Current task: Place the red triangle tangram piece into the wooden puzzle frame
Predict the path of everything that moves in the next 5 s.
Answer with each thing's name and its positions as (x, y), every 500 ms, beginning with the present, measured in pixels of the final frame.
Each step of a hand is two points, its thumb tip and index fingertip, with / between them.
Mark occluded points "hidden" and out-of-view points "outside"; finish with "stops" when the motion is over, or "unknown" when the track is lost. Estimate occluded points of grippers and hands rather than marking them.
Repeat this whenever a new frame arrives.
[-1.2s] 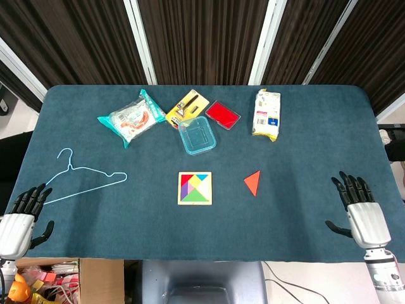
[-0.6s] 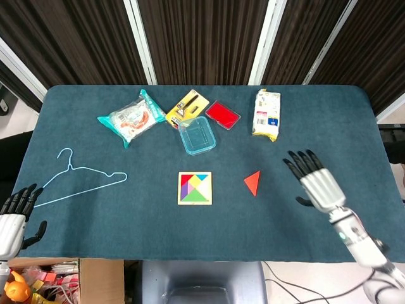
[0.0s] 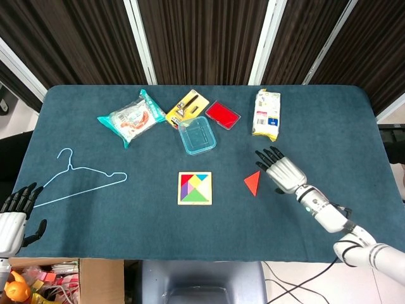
red triangle tangram piece: (253, 182) (253, 182) (253, 182) (251, 182) (234, 175) (202, 173) (199, 181) hidden hidden (201, 189) (201, 189)
left robot hand: (44, 220)/(42, 187) (45, 219)/(43, 186) (44, 220)/(41, 187) (43, 220)/(40, 187) (41, 220)/(39, 187) stops
right robot hand: (275, 190)/(256, 163) (264, 189)/(248, 167) (259, 188)/(245, 170) (256, 186)/(243, 170) (239, 179)/(226, 163) (206, 177)/(193, 163) (199, 184)/(185, 171) (200, 189)/(186, 177) (201, 192)/(187, 181) stops

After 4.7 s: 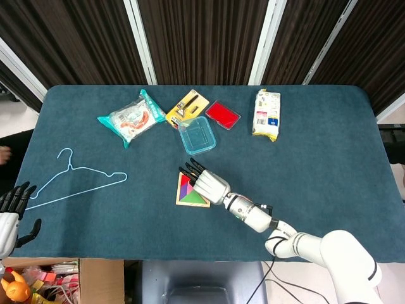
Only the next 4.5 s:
right robot hand: (202, 193)/(189, 182) (203, 193)/(190, 182) (204, 193)/(191, 183) (205, 193)/(192, 184) (205, 193)/(191, 181) (212, 187)/(200, 174) (209, 188)/(197, 175) (209, 189)/(197, 176) (209, 190)/(197, 177) (246, 189)/(231, 159)

